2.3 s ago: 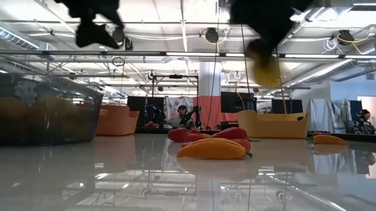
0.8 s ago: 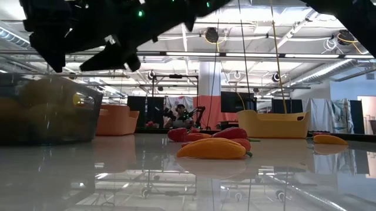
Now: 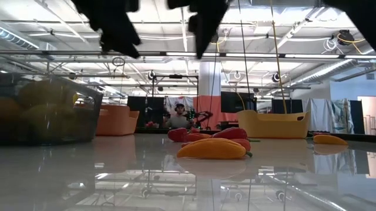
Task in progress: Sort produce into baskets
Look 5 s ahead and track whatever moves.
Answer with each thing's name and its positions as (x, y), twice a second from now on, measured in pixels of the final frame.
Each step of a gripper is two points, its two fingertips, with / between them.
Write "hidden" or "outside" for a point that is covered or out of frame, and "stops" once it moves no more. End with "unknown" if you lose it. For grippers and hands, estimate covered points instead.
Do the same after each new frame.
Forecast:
red pepper: (179, 135) (179, 135) (179, 135) (179, 135) (179, 135) (179, 135) (178, 135) (179, 135) (172, 120) (160, 95) (170, 85)
robot's left gripper: (138, 59)/(139, 46) (170, 100)/(173, 94) (176, 128)/(180, 129) (176, 135)/(180, 138) (175, 137)/(178, 138) (177, 104)/(179, 103) (176, 116)/(177, 116) (175, 139)/(177, 141) (175, 141)/(177, 141) (158, 101)/(159, 100) (159, 79)/(159, 75)
robot's right gripper: (203, 51)/(200, 59) (263, 34)/(265, 44) (280, 38)/(282, 56) (277, 41)/(279, 58) (277, 41)/(279, 58) (278, 42)/(279, 59) (278, 42)/(279, 58) (278, 42)/(279, 58) (276, 43)/(278, 59) (274, 44)/(276, 59) (271, 48)/(274, 63)

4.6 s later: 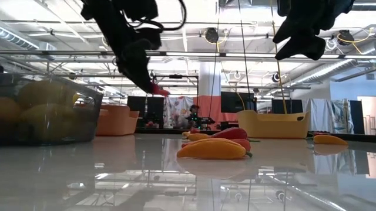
red pepper: (157, 90) (173, 83) (188, 118) (179, 127) (170, 135) (169, 137) (165, 115) (138, 87) hidden hidden hidden
robot's left gripper: (150, 93)/(152, 92) (163, 87)/(163, 83) (176, 122)/(176, 120) (177, 124)/(178, 121) (174, 129)/(174, 126) (171, 143)/(171, 142) (167, 136)/(167, 134) (136, 82)/(137, 81) (108, 96)/(112, 96) (113, 94)/(120, 92) (174, 51)/(175, 39)
robot's right gripper: (274, 43)/(276, 58) (270, 52)/(273, 66) (265, 61)/(268, 74) (265, 61)/(268, 74) (265, 61)/(268, 74) (265, 62)/(268, 74) (265, 62)/(268, 74) (266, 61)/(269, 74) (269, 59)/(272, 73) stops

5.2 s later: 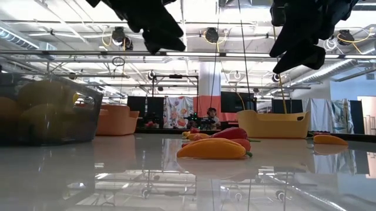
red pepper: (230, 135) (230, 135) (230, 135) (230, 135) (223, 136) (214, 136) (205, 137) (205, 137) (204, 137) (208, 122) (210, 124)
red-orange pepper: (220, 145) (220, 145) (220, 145) (220, 145) (221, 146) (222, 146) (223, 147) (223, 147) (216, 148) (205, 146) (206, 145)
robot's left gripper: (184, 48)/(181, 35) (213, 78)/(199, 74) (242, 112)/(224, 111) (244, 122)/(215, 127) (235, 140)/(205, 146) (224, 146)/(200, 149) (220, 148)/(195, 151) (212, 152)/(179, 155) (203, 153)/(184, 154) (193, 142)/(185, 142) (203, 117)/(197, 116)
robot's right gripper: (270, 58)/(274, 72) (272, 56)/(274, 72) (278, 60)/(277, 74) (278, 60)/(277, 74) (276, 59)/(276, 73) (271, 62)/(272, 75) stops

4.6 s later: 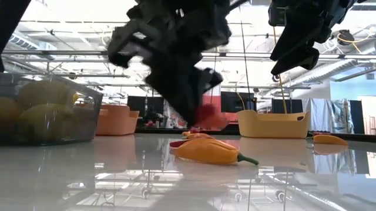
red pepper: (209, 118) (210, 125) (212, 133) (213, 136) (213, 136) (213, 136) (210, 136) (191, 115) (169, 88) (125, 91) hidden
red-orange pepper: (203, 145) (207, 145) (211, 145) stops
robot's left gripper: (197, 129)/(190, 128) (198, 129)/(192, 128) (209, 127)/(199, 125) (223, 120)/(214, 120) (231, 130)/(211, 129) (226, 137)/(208, 136) (218, 138)/(206, 137) (214, 131)/(207, 129) (175, 89)/(171, 87) (127, 90)/(127, 89) (117, 101)/(124, 101)

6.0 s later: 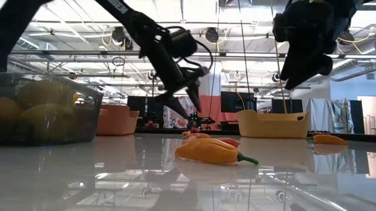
red pepper: (194, 132) (194, 132) (193, 132) (191, 130) (177, 115) (127, 76) hidden hidden hidden hidden hidden
robot's left gripper: (187, 117)/(200, 110) (188, 128)/(201, 124) (186, 135)/(200, 133) (186, 136)/(195, 135) (177, 115)/(182, 114) (115, 83)/(119, 84) (104, 99)/(111, 101) (126, 80)/(135, 76) (159, 33)/(162, 18) stops
robot's right gripper: (281, 81)/(286, 90) (284, 79)/(288, 88) (285, 79)/(289, 88) (285, 78)/(288, 88) (282, 76)/(286, 86) (270, 69)/(275, 80) (272, 68)/(276, 80) (318, 87)/(320, 90) (306, 110)/(321, 112) (306, 129)/(329, 131) (308, 136)/(329, 138)

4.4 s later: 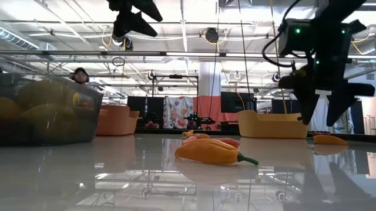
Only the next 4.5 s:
red pepper: (321, 136) (321, 136) (321, 136) (319, 136) (318, 137) (310, 130) (287, 114) (265, 98) (193, 79) (137, 91)
robot's left gripper: (156, 34)/(161, 20) (156, 33)/(161, 18) (155, 31)/(160, 15) (152, 26)/(156, 8) (148, 30)/(152, 13) (148, 30)/(152, 14) (148, 31)/(152, 15) (142, 19)/(145, 0) outside outside
robot's right gripper: (306, 125)/(328, 127) (308, 136)/(330, 138) (310, 144)/(328, 145) (306, 139)/(316, 141) (294, 132)/(300, 134) (300, 135)/(319, 140) (310, 143)/(323, 145) (258, 101)/(262, 104) (168, 71)/(172, 73) (112, 86)/(116, 89)

